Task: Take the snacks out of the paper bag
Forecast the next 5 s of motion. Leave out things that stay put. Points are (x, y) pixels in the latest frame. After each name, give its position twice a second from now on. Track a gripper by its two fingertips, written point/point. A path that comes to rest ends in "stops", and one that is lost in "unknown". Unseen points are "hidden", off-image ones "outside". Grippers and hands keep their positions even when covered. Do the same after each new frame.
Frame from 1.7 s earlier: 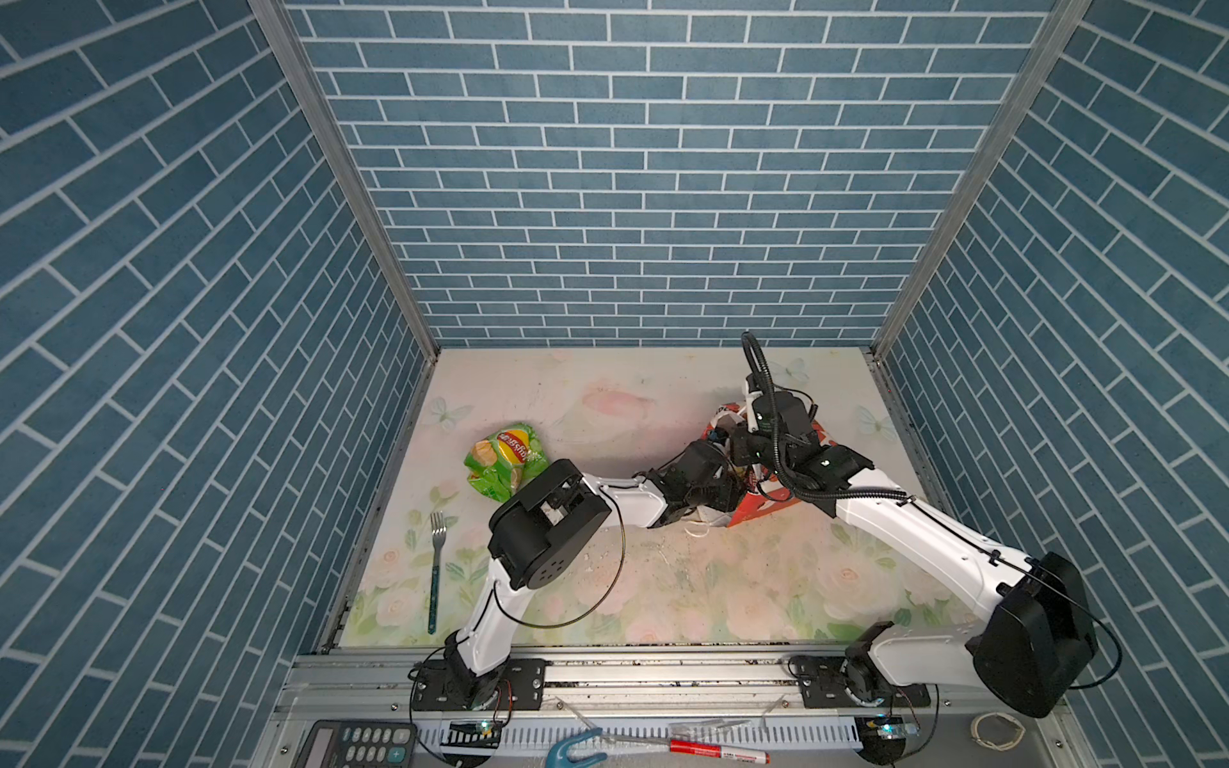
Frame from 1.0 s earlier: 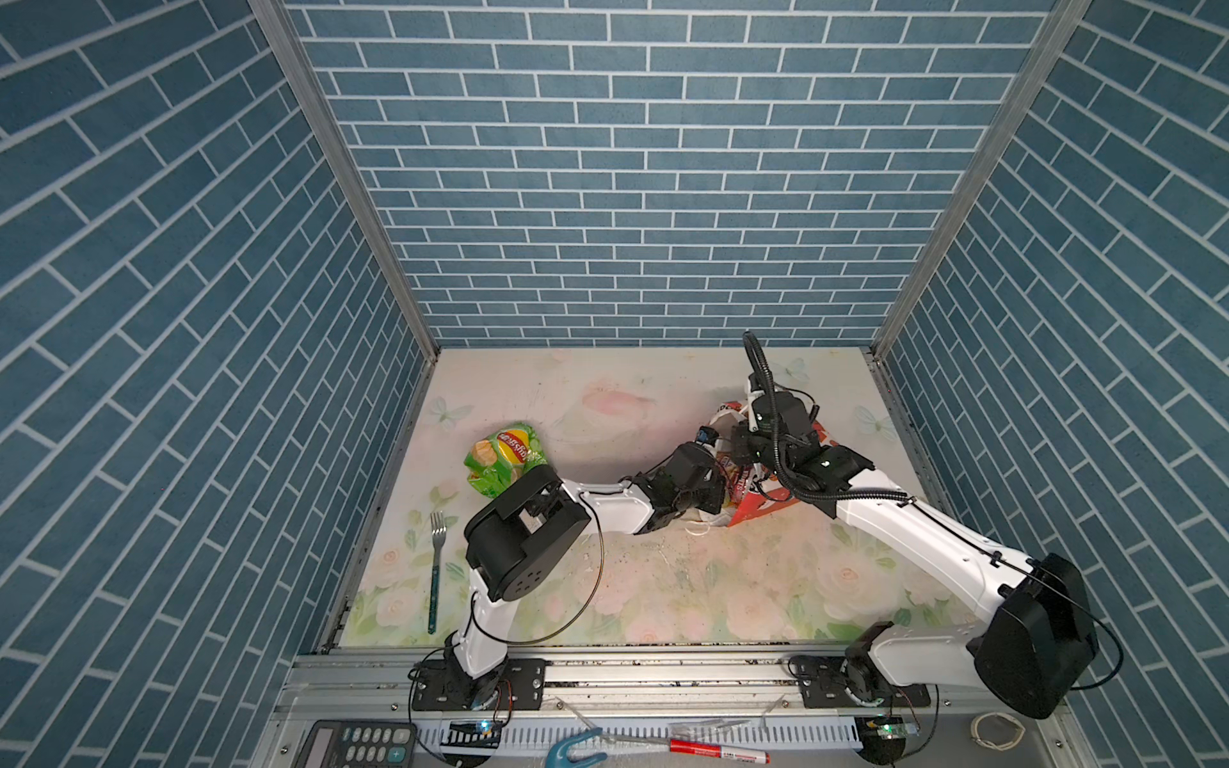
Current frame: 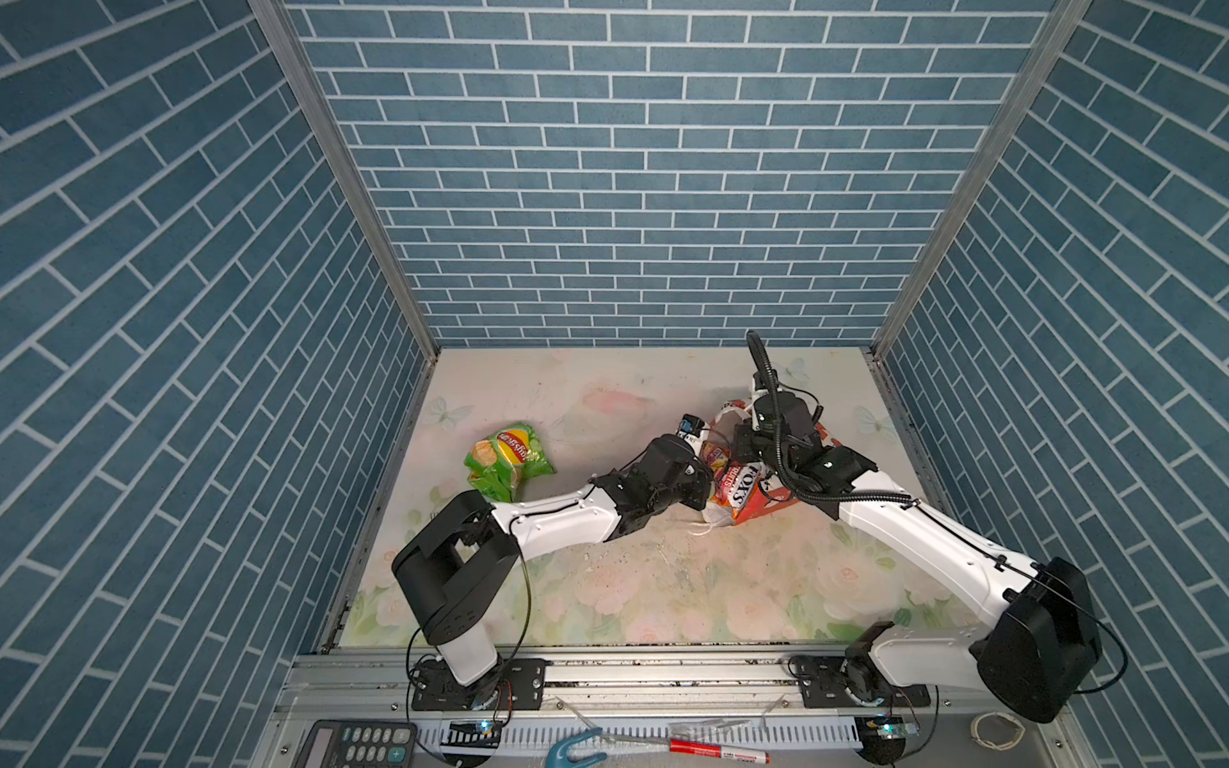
Fox's candy packet: (728, 478) (709, 462) (689, 445) (648, 436) (602, 433) (576, 445) stops
robot's left gripper: (708, 471)/(710, 471) (691, 457)/(693, 457) (660, 443)/(662, 444) (625, 437)/(627, 437) (574, 435)/(576, 435) (560, 452)/(563, 452) (554, 449)/(590, 443) (613, 441)/(650, 447) (633, 449)/(678, 467) (649, 452)/(697, 474) (643, 444)/(692, 465)

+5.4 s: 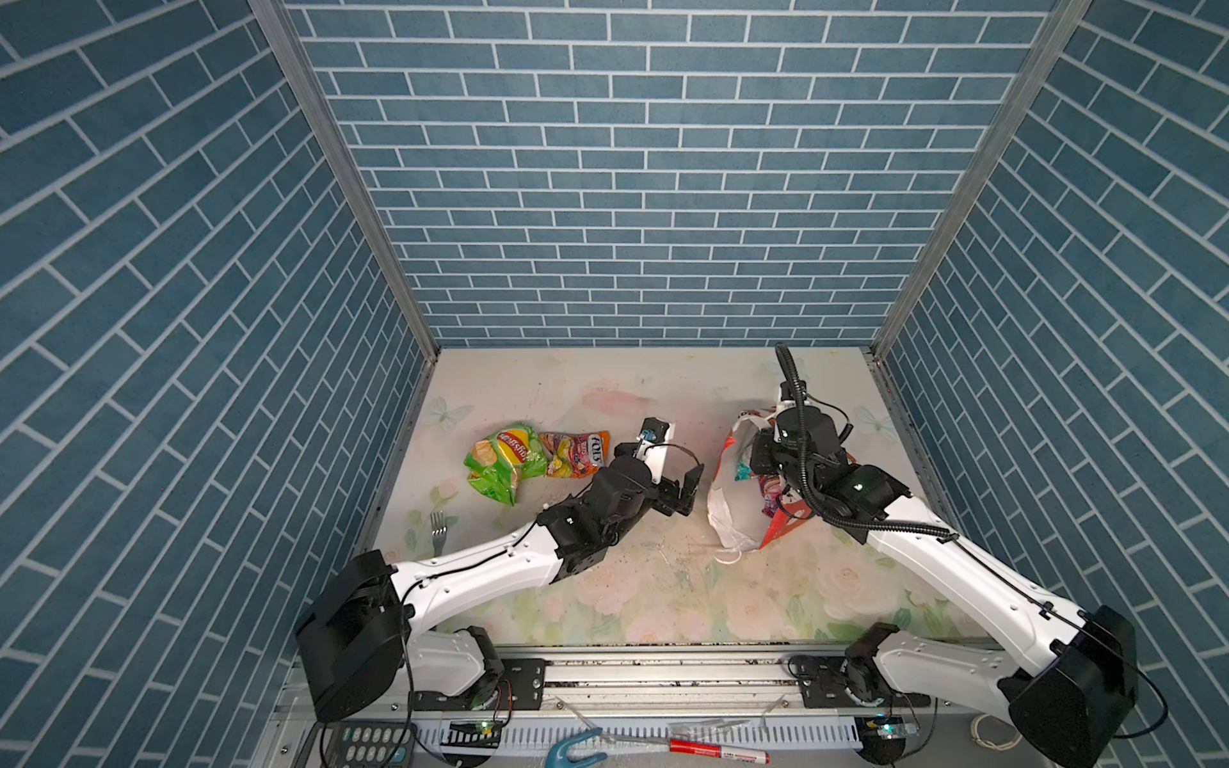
robot's left gripper: (655, 445)/(703, 468) (674, 455)/(716, 481) (698, 466)/(727, 490) (720, 480)/(740, 500) (742, 474)/(762, 495) (754, 468)/(774, 488) (757, 471)/(779, 495) (761, 480)/(780, 506) (759, 482)/(778, 508) (763, 484)/(782, 509) (756, 476)/(783, 511)

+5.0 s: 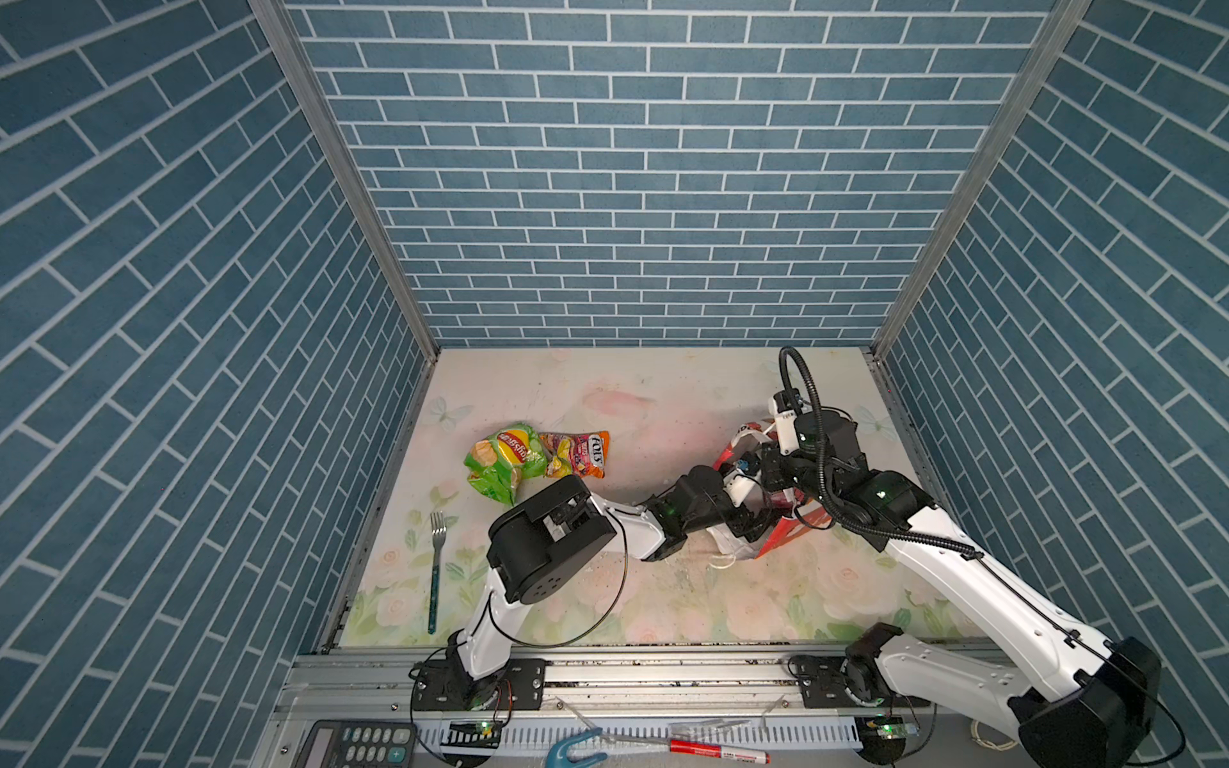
robot's left gripper: (756, 476)/(783, 511) (745, 467)/(779, 502) (748, 464)/(779, 493) (749, 461)/(777, 488) (758, 471)/(778, 495) (765, 464)/(785, 489) (775, 451)/(796, 478) (791, 452)/(799, 461) (781, 461)/(782, 463) (781, 449)/(799, 468) (801, 448)/(803, 449)

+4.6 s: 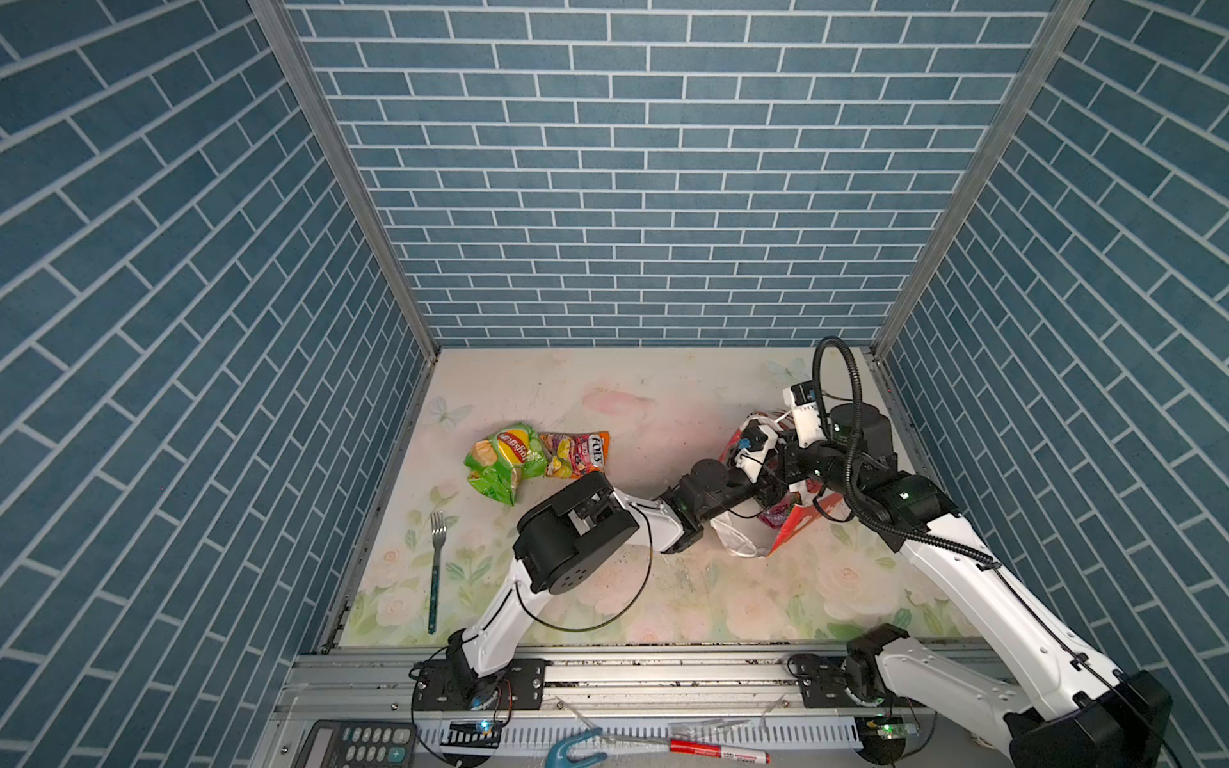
orange snack packet: hidden hidden (795, 484) (779, 484) (762, 486) (742, 476) (724, 472) (726, 470) (727, 463) (729, 456) (730, 448)
robot's left gripper: (785, 445)/(805, 464) (800, 449)/(801, 450) (783, 458)/(785, 459) (764, 460)/(765, 461) (741, 460)/(742, 461) (716, 463)/(717, 464) (699, 447)/(700, 447) (709, 439)/(710, 439) (715, 431)/(716, 432) (725, 415)/(727, 416) (733, 395)/(735, 396)

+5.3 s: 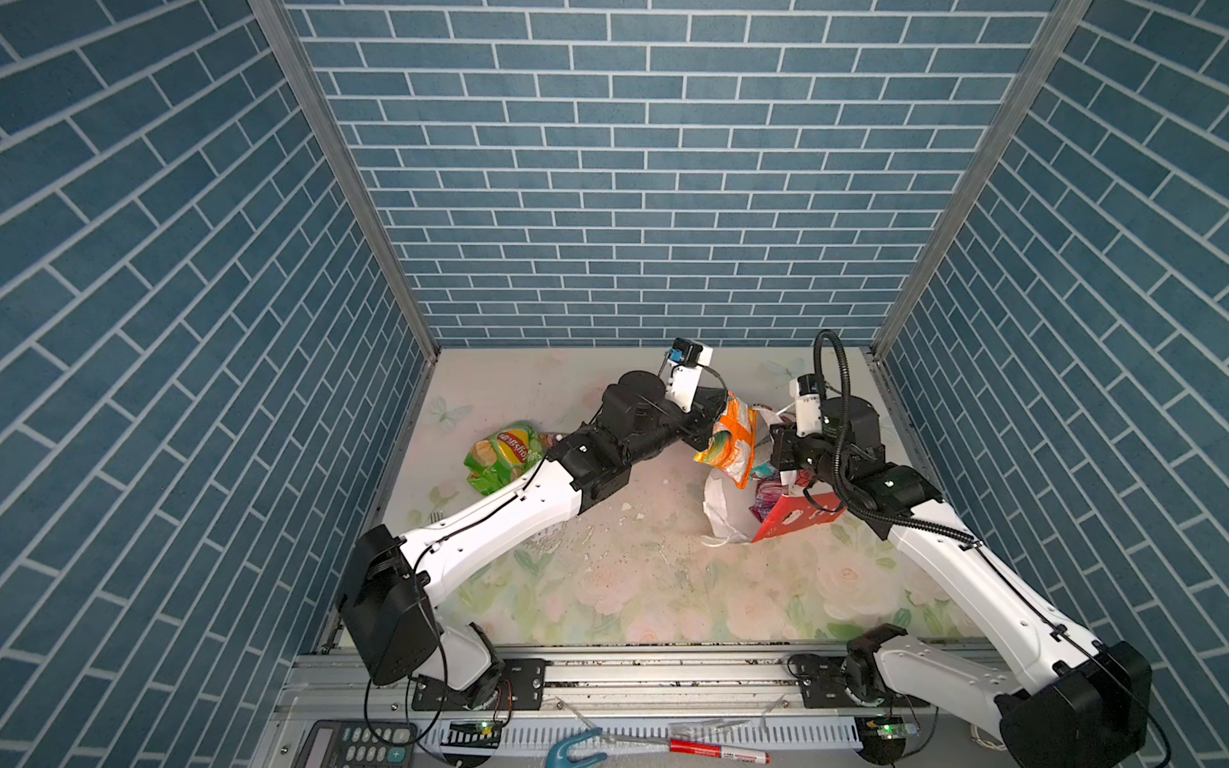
orange snack packet: (728, 440) (693, 411) hidden hidden hidden hidden (557, 413) stops
robot's left gripper: (724, 391)/(725, 392) (682, 366)/(684, 367) (609, 357)/(611, 357) (554, 377)/(556, 376) (533, 391)/(565, 385) (567, 390)/(608, 390) (616, 398)/(656, 406) (651, 399)/(688, 410) (702, 414)/(733, 432) (749, 449)/(766, 466) (764, 461)/(779, 480)
robot's right gripper: (772, 428)/(773, 428) (772, 428)/(773, 428) (775, 430)/(776, 430) (776, 430)/(777, 430) (771, 430)/(772, 429) (768, 433)/(769, 433) (769, 430)/(770, 430) (790, 423)/(791, 422) stops

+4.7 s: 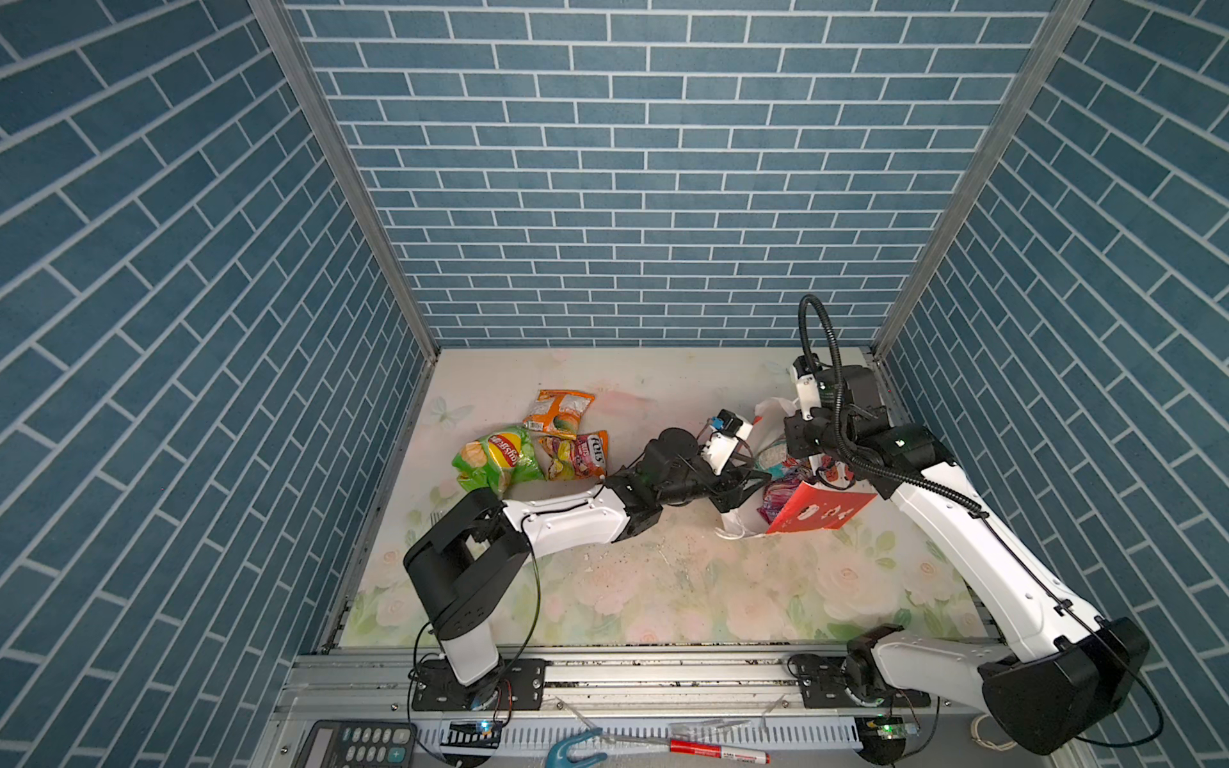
teal snack packet: (772, 463) (770, 463) (769, 463) (768, 463) (768, 463) (768, 463) hidden hidden (761, 456) (755, 449) (751, 440)
robot's left gripper: (756, 463)/(771, 478) (767, 466)/(784, 488) (770, 463)/(792, 488) (761, 449)/(796, 478) (763, 453)/(799, 479) (764, 452)/(794, 469) (772, 452)/(785, 459) (772, 460)/(775, 462) (761, 464)/(764, 465) (756, 449)/(759, 451) (738, 441)/(741, 442)
robot's right gripper: (795, 420)/(796, 420) (792, 420)/(793, 419) (785, 421)/(786, 421) (777, 425)/(778, 425) stops

